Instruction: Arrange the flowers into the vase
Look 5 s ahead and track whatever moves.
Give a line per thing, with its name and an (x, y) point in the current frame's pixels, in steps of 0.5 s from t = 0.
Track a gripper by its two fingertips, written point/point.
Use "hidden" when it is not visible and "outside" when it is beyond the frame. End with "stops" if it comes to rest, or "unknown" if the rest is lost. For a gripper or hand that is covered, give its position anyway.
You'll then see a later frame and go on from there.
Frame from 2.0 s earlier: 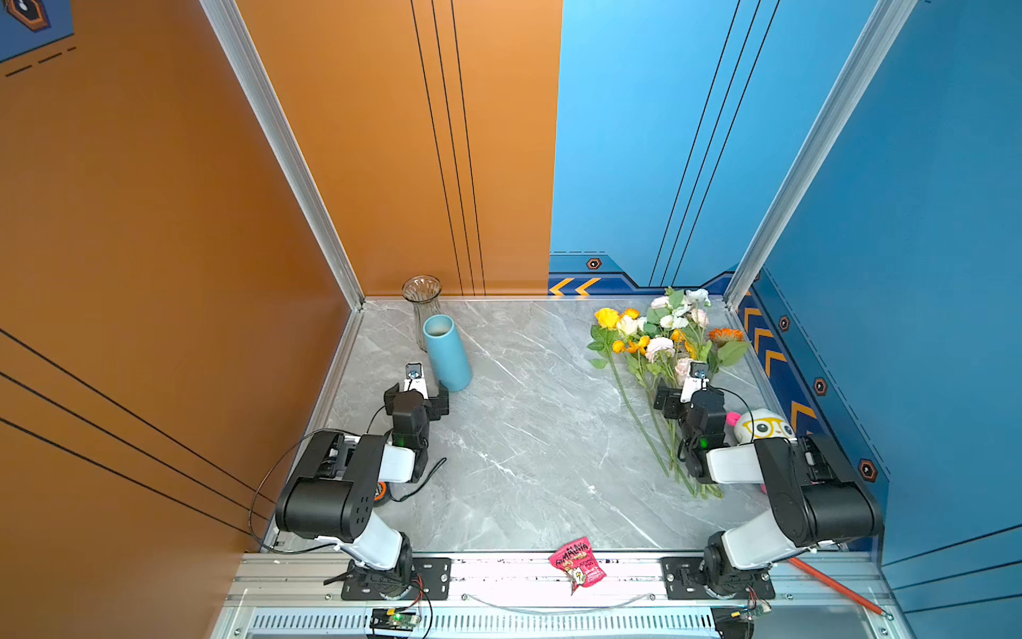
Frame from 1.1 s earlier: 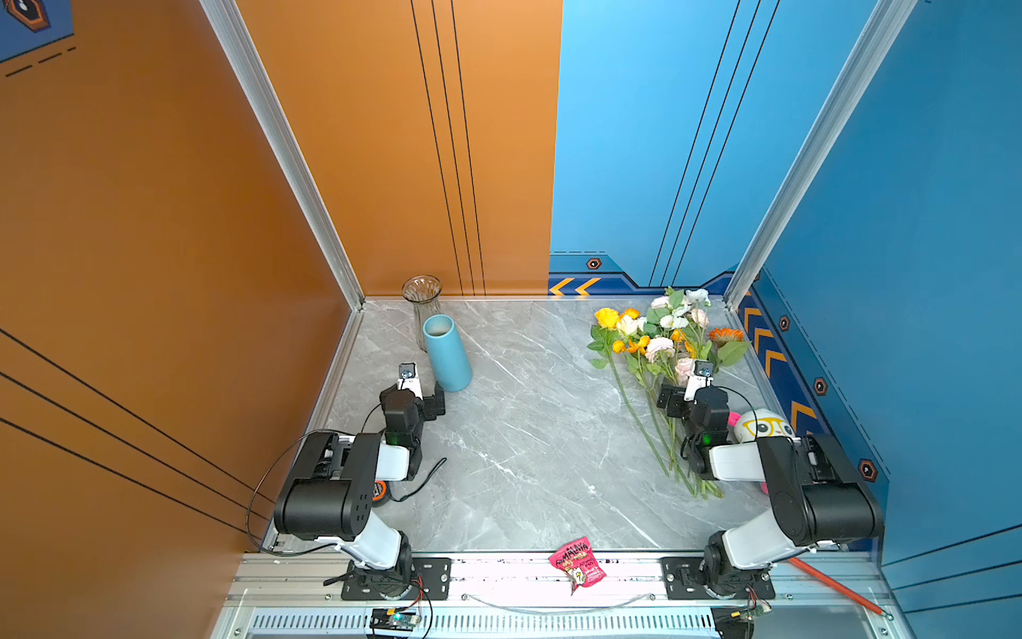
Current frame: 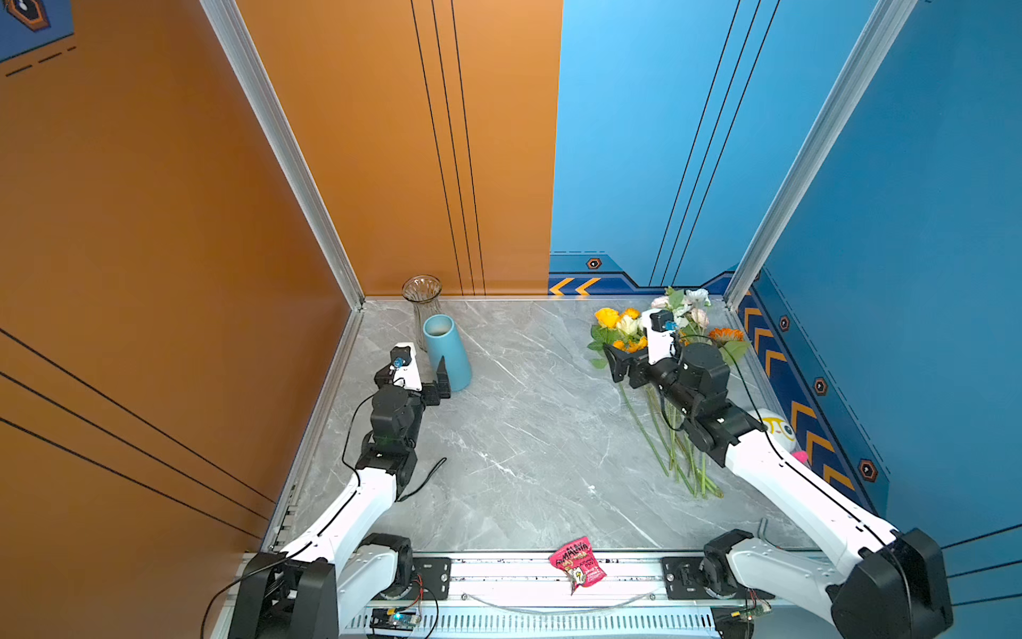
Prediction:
teal vase: (447, 353) (447, 353) (447, 353) (448, 353) (454, 356) (463, 362) (506, 367) (546, 369) stops
robot's left gripper: (399, 360)/(442, 360) (414, 342)/(456, 346) (422, 341)/(461, 346) (421, 331)/(460, 335) (430, 329)/(461, 333) (437, 335)/(468, 340) (509, 338)/(538, 352) (541, 338)/(567, 357) (543, 339)/(569, 358) (540, 328)/(573, 353) (545, 306)/(577, 339)
robot's right gripper: (605, 346)/(644, 332) (538, 386)/(567, 358) (518, 416)/(538, 382) (514, 425)/(532, 390) (513, 426)/(532, 390) (539, 413)/(564, 382) (613, 415)/(650, 400) (627, 423)/(663, 413) (625, 425)/(661, 415) (627, 424)/(663, 415) (632, 423)/(668, 420)

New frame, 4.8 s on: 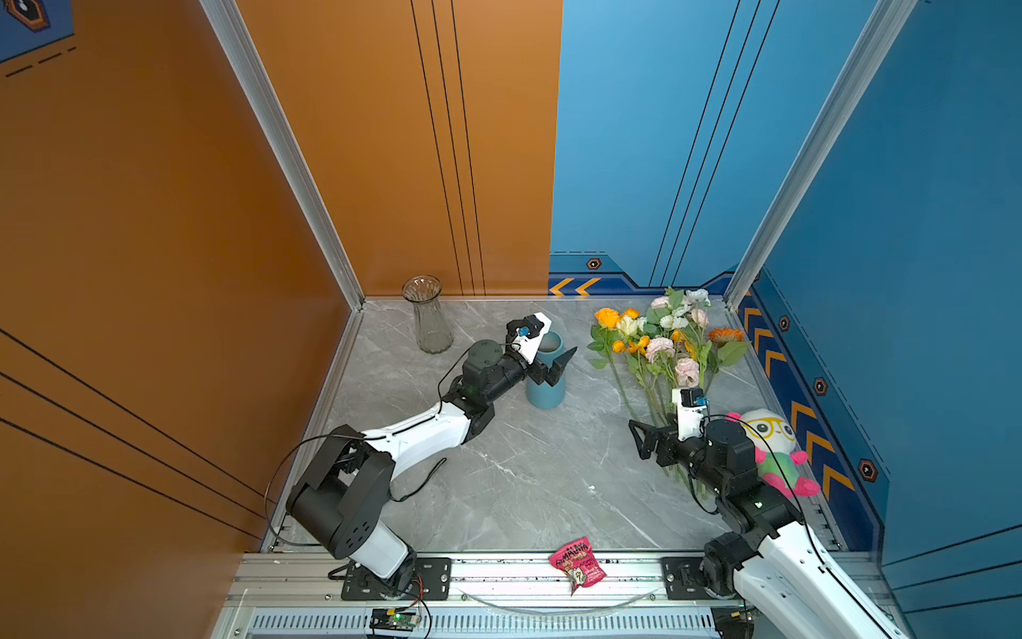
yellow rose: (621, 377) (621, 377) (621, 377) (621, 377) (621, 377) (617, 379) (611, 361) (605, 293) (601, 196) (574, 186) (545, 239)
robot's left gripper: (543, 320)/(575, 348) (546, 319)/(566, 365) (545, 370)/(558, 410) (543, 371)/(556, 412) (542, 370)/(555, 411) (542, 370)/(555, 411) (532, 363)/(547, 402) (506, 344)/(524, 380) (501, 339)/(518, 372) stops
robot's right gripper: (630, 423)/(666, 417) (631, 410)/(659, 410) (618, 396)/(630, 396) (617, 389)/(627, 389) (616, 389)/(624, 388) (618, 389)/(619, 389) (610, 379)/(611, 379) (610, 335)/(611, 335) (597, 238)/(598, 238) (553, 240)/(554, 240) (543, 282)/(544, 282)

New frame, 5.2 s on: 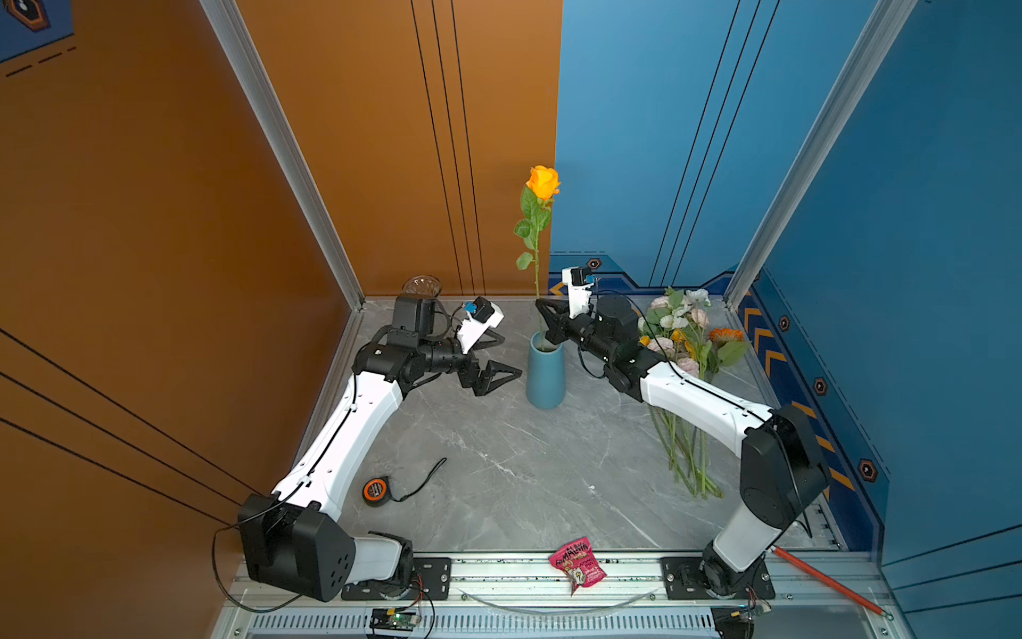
yellow rose: (538, 260) (538, 274) (542, 283) stops
pink peony stem: (679, 395) (679, 395) (679, 395) (679, 395) (679, 395) (679, 395) (679, 395) (679, 395) (682, 389) (679, 372) (673, 330)
robot's left gripper: (503, 341)/(519, 373) (504, 342)/(520, 373) (505, 343)/(521, 374) (529, 354)/(545, 390) (580, 389)/(590, 433) (596, 421)/(601, 467) (595, 423)/(599, 470) (596, 429)/(599, 476) (596, 432)/(599, 480) (585, 415)/(590, 462) (540, 349)/(553, 392)
robot's right gripper: (538, 301)/(539, 301) (537, 313)/(539, 313) (536, 319)/(545, 316) (570, 323)/(598, 318) (675, 408)/(701, 415) (686, 434)/(702, 439) (684, 427)/(695, 430) (682, 420)/(691, 422) (682, 418)/(685, 419) (682, 401)/(684, 402) (658, 372)/(660, 372)

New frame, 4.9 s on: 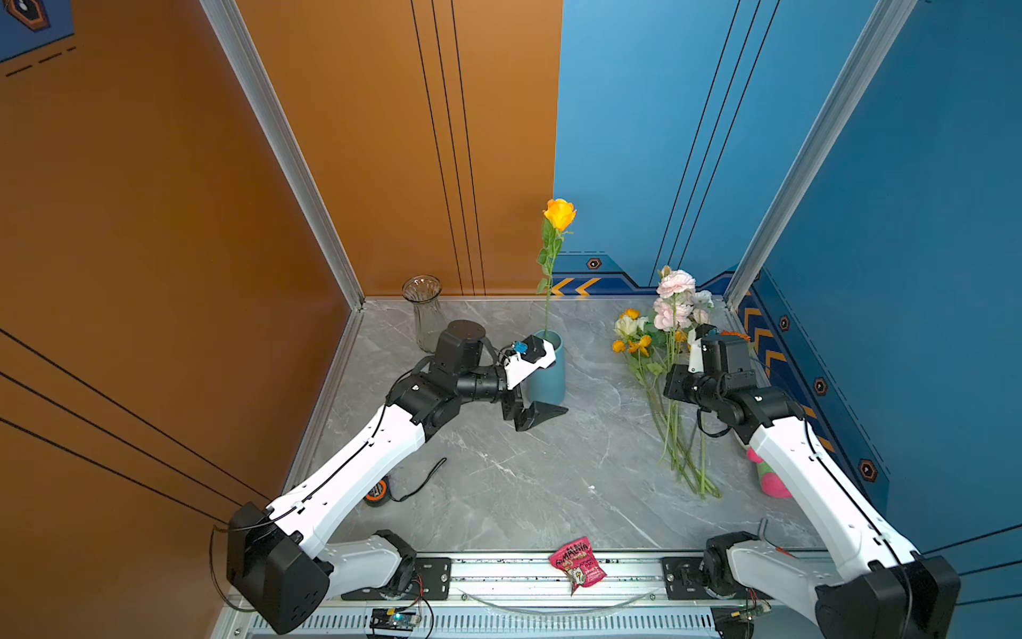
pink peony stem: (674, 347) (667, 264) (642, 233) (615, 249) (606, 269) (581, 288) (570, 296) (556, 307) stops
robot's left gripper: (554, 366)/(566, 410) (496, 316)/(515, 350) (499, 316)/(516, 349) (500, 318)/(517, 350) (505, 322)/(521, 352) (506, 322)/(521, 353) (506, 322)/(521, 353) (506, 322)/(521, 353) (523, 329)/(538, 362) (579, 372)/(591, 412) (589, 419)/(599, 465)
robot's right gripper: (668, 377)/(671, 378) (644, 315)/(646, 315) (609, 273)/(612, 273) (583, 280)/(586, 280) (576, 298)/(578, 298) (558, 316)/(561, 316) (555, 322)/(562, 322) (550, 324)/(564, 326) (591, 334)/(618, 337) (709, 384)/(731, 398) (699, 386)/(709, 390)

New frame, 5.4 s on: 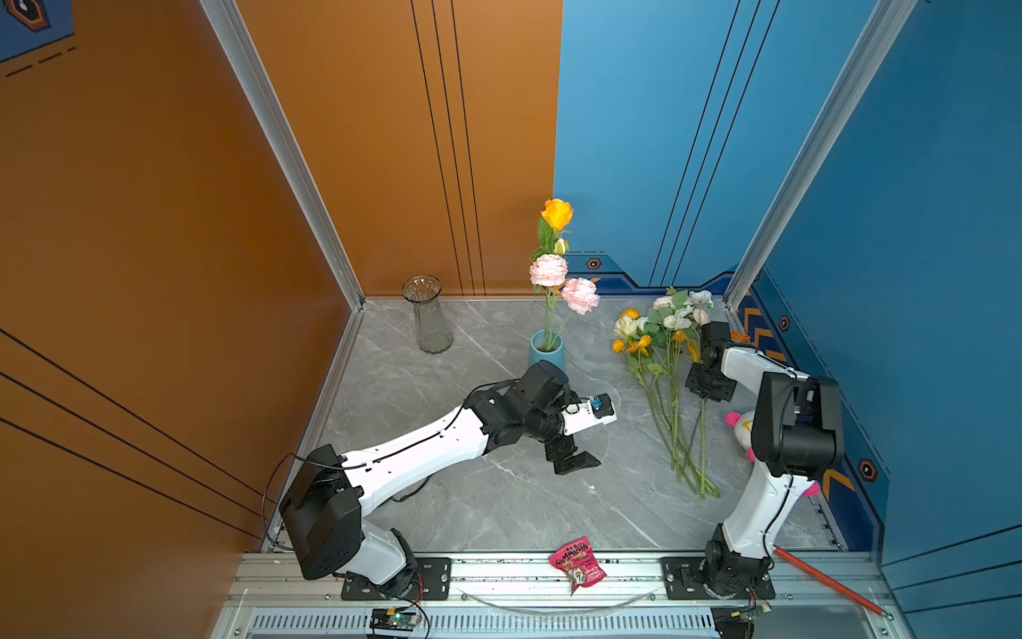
white poppy stem: (699, 374) (699, 374) (699, 374) (701, 369) (704, 354) (670, 290) (598, 214) (539, 167) (524, 164) (466, 224) (470, 264)
robot's left gripper: (588, 418)/(598, 464) (588, 419)/(597, 465) (589, 423)/(597, 468) (590, 427)/(597, 473) (589, 428)/(596, 474) (557, 374)/(569, 420) (506, 328)/(524, 365) (502, 324)/(519, 358) stops
robot's right gripper: (702, 391)/(711, 394) (701, 391)/(707, 394) (697, 394)/(700, 395) (695, 390)/(699, 391) (699, 382)/(701, 382) (696, 341)/(699, 342) (603, 273)/(606, 273) (535, 254)/(539, 252) (546, 230)/(550, 229) (517, 262)/(520, 261) (517, 294)/(519, 293)

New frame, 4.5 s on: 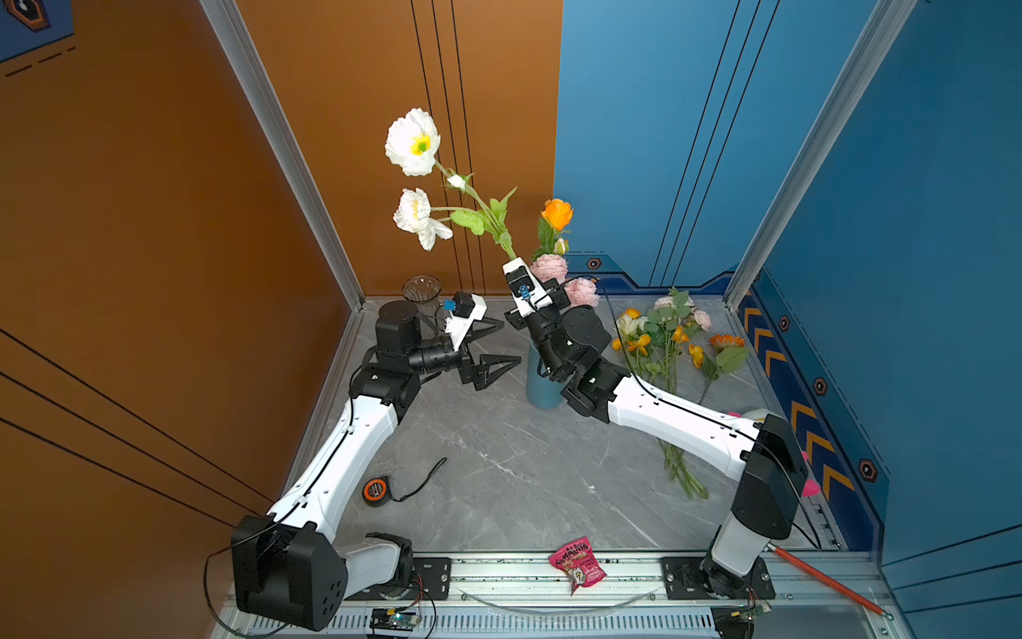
white poppy stem: (466, 224) (470, 264) (481, 265) (492, 266) (503, 267) (493, 274) stops
robot's left gripper: (504, 326)/(519, 360) (500, 324)/(516, 357) (479, 317)/(497, 347) (481, 318)/(499, 347) (487, 320)/(504, 350) (502, 324)/(522, 351) (516, 332)/(537, 351) (579, 371)/(592, 405) (592, 400)/(606, 440) stops
robot's right gripper: (517, 262)/(520, 261) (517, 294)/(519, 293) (530, 306)/(533, 305) (533, 315)/(540, 312) (530, 323)/(553, 314) (581, 330)/(613, 323) (658, 353)/(694, 360) (672, 395)/(684, 399) (664, 392)/(673, 394) stops

